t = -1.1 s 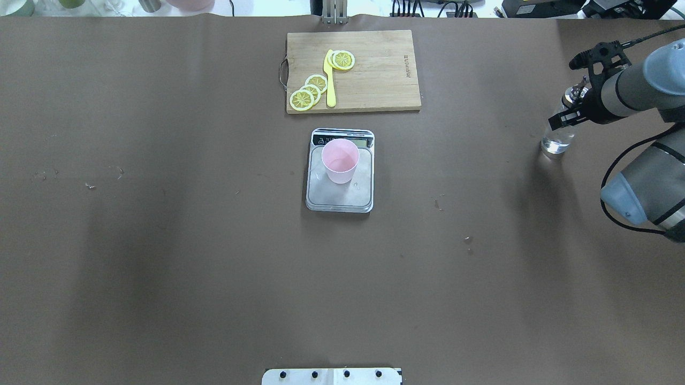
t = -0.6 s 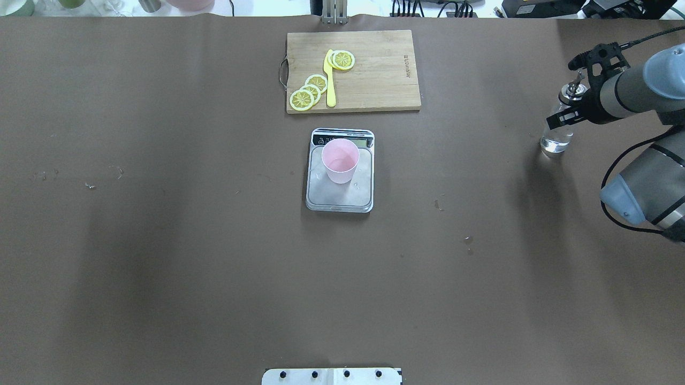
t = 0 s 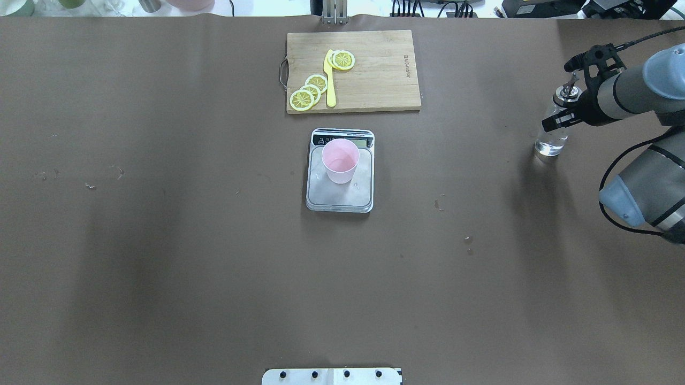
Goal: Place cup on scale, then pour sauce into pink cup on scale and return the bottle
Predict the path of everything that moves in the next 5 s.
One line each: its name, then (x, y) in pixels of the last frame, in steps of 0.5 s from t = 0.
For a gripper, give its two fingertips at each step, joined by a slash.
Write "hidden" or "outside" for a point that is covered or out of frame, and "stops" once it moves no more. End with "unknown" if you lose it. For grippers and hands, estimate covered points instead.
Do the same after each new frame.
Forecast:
robot's right gripper: (544, 128)/(569, 119) (543, 128)/(568, 119) (543, 128)/(568, 119) (543, 128)/(568, 118) (543, 127)/(568, 118) (543, 127)/(568, 118) (543, 128)/(567, 119) (543, 128)/(567, 118) (541, 128)/(570, 117) (542, 129)/(578, 116) (570, 148)/(607, 134)

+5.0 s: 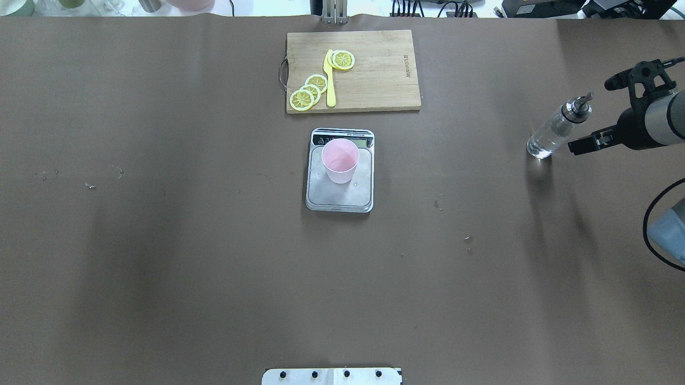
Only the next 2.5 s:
robot's right gripper: (568, 147)/(606, 133) (621, 164)/(661, 154) outside outside outside outside

